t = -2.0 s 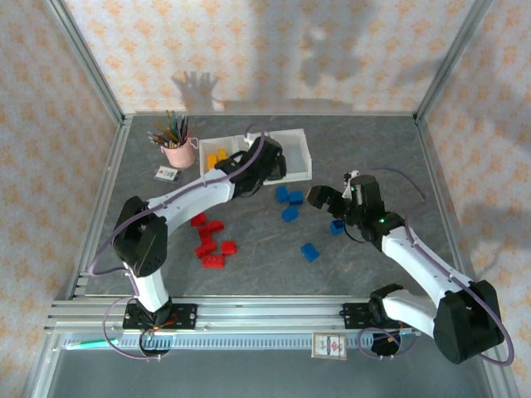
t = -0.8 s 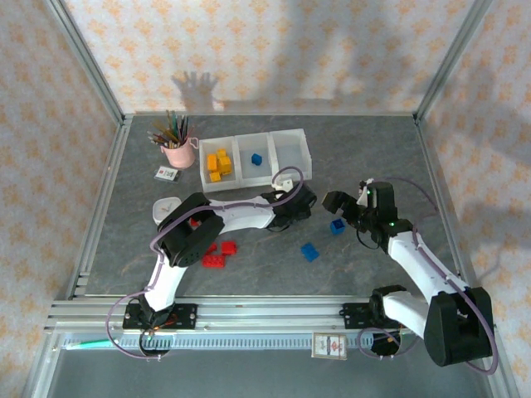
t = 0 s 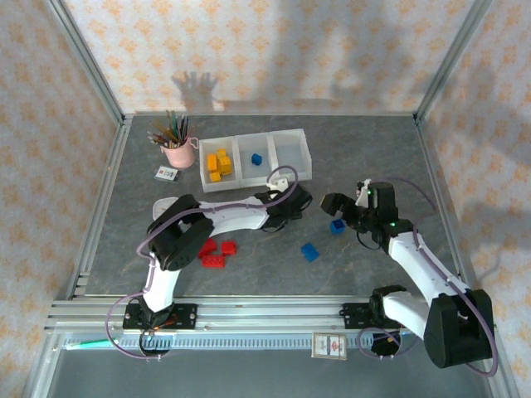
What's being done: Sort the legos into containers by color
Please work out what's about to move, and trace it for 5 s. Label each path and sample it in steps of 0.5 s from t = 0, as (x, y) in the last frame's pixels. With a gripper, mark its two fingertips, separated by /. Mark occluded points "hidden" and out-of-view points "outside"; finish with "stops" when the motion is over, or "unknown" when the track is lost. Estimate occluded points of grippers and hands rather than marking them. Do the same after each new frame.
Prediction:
robot's left gripper: (284, 209)/(295, 207) (261, 170)/(273, 168) (251, 156)/(263, 154) (245, 155)/(266, 151) (273, 185)/(299, 182) (283, 209)/(309, 205) (271, 199)/(294, 193) (276, 192)/(293, 187) (276, 193)/(288, 189) (276, 193)/(284, 190) (269, 171)/(276, 169)
robot's right gripper: (318, 209)/(337, 219) (304, 213)/(324, 219) (299, 207)/(319, 214) (301, 204)/(322, 211) (316, 212)/(337, 221) (322, 212)/(343, 222) (322, 211)/(343, 222) (321, 212)/(342, 222) (321, 212)/(342, 222) (320, 212)/(341, 221) (311, 209)/(332, 216)

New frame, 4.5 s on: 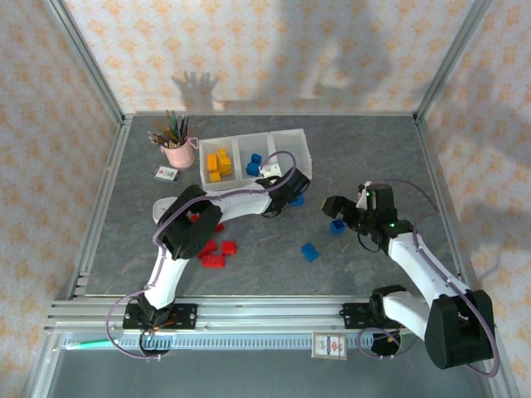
robot's left gripper: (276, 193)/(284, 190) (269, 172)/(277, 169) (251, 149)/(259, 147) (248, 152)/(267, 147) (272, 176)/(296, 173) (281, 205)/(308, 203) (290, 198)/(314, 196) (290, 195)/(303, 194) (278, 192)/(290, 191) (251, 165)/(263, 163) (247, 152)/(258, 150)
robot's right gripper: (320, 212)/(341, 221) (311, 209)/(332, 216) (306, 202)/(326, 210) (307, 196)/(327, 205) (317, 199)/(338, 208) (321, 211)/(342, 222) (322, 211)/(343, 221) (322, 211)/(343, 221) (321, 207)/(342, 216) (298, 211)/(319, 216) (291, 204)/(313, 209)

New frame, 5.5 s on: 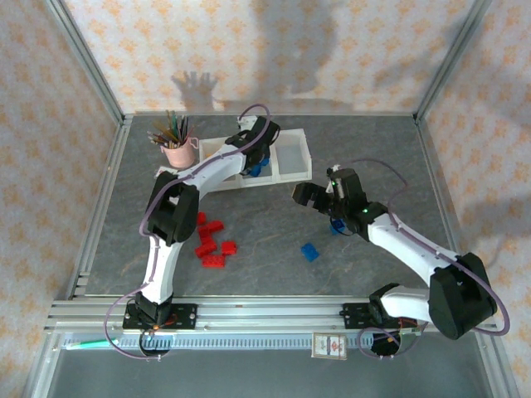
blue lego brick: (309, 252) (309, 252) (309, 252) (309, 252) hidden hidden hidden hidden hidden hidden (247, 163)
robot's left gripper: (241, 148)/(260, 145) (263, 172)/(286, 172) (286, 220)/(310, 224) (294, 244)/(318, 246) (303, 249)/(323, 250) (308, 246)/(320, 248) (307, 243)/(317, 244) (271, 191)/(281, 190) (249, 149)/(260, 147) (249, 145)/(267, 142) (295, 194)/(315, 199)
robot's right gripper: (292, 200)/(315, 206) (311, 198)/(334, 206) (322, 220)/(345, 231) (328, 221)/(350, 235) (334, 216)/(355, 232) (334, 215)/(355, 230) (332, 215)/(353, 229) (315, 210)/(336, 220) (304, 203)/(325, 213) (310, 194)/(331, 205) (333, 197)/(355, 211)

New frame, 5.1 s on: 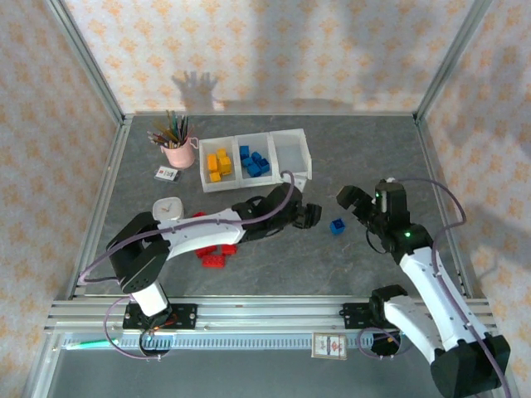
blue lego brick: (337, 226) (337, 226) (337, 226) (336, 225) (322, 206) (281, 162) hidden hidden (251, 155) stops
robot's left gripper: (299, 203)/(319, 209) (319, 218)/(337, 231) (332, 221)/(347, 235) (337, 224)/(343, 231) (327, 209)/(334, 214) (268, 156)/(277, 156) (258, 148)/(268, 148) (249, 148)/(269, 148) (221, 173)/(247, 171) (190, 208)/(218, 200) (181, 223)/(208, 210)
robot's right gripper: (335, 201)/(358, 215) (347, 208)/(371, 224) (348, 208)/(371, 225) (348, 208)/(371, 225) (338, 204)/(361, 216) (320, 195)/(341, 203) (310, 193)/(330, 199) (304, 196)/(326, 202) (284, 212)/(308, 213) (239, 249)/(262, 236) (215, 256)/(239, 241)

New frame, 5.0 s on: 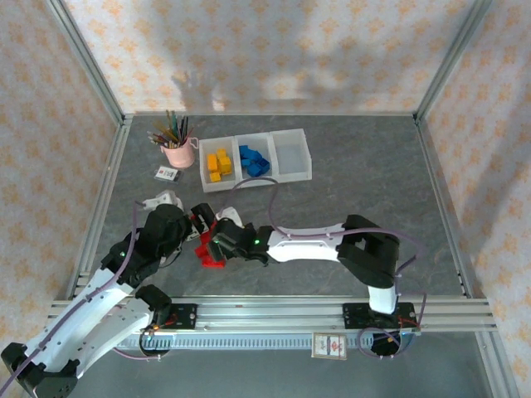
robot's left gripper: (181, 223)/(208, 210) (179, 225)/(205, 212) (179, 225)/(205, 212) (191, 216)/(218, 205) (207, 199)/(234, 191) (208, 193)/(234, 185) (187, 206)/(213, 196) (167, 223)/(193, 208) stops
robot's right gripper: (215, 256)/(238, 241) (220, 258)/(238, 249) (225, 251)/(236, 246) (263, 193)/(275, 192) (281, 151)/(293, 152) (270, 153)/(290, 152) (232, 214)/(256, 205) (207, 244)/(231, 230) (205, 231)/(225, 222) (207, 232)/(223, 224) (220, 228)/(231, 223)

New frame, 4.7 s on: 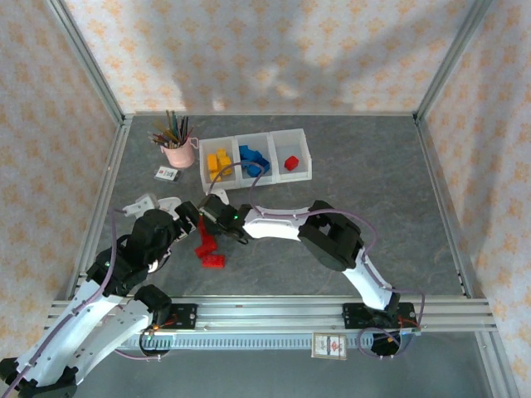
red lego brick: (198, 219) hidden (198, 219) (198, 219) (198, 219) hidden hidden hidden (251, 172) hidden (291, 168)
robot's left gripper: (164, 224)/(190, 208) (173, 219)/(200, 205) (195, 205)/(222, 194) (200, 197)/(227, 186) (176, 207)/(202, 193) (159, 220)/(185, 203) (156, 222)/(182, 205) (155, 223)/(182, 206) (164, 218)/(191, 203) (193, 202)/(220, 191) (198, 198)/(225, 188)
robot's right gripper: (209, 231)/(221, 225) (231, 211)/(242, 207) (277, 155)/(289, 156) (272, 144)/(291, 145) (231, 201)/(253, 194) (197, 229)/(217, 221) (189, 227)/(203, 223) (190, 223)/(196, 222) (216, 203)/(221, 202) (279, 155)/(284, 156) (279, 151)/(289, 152)

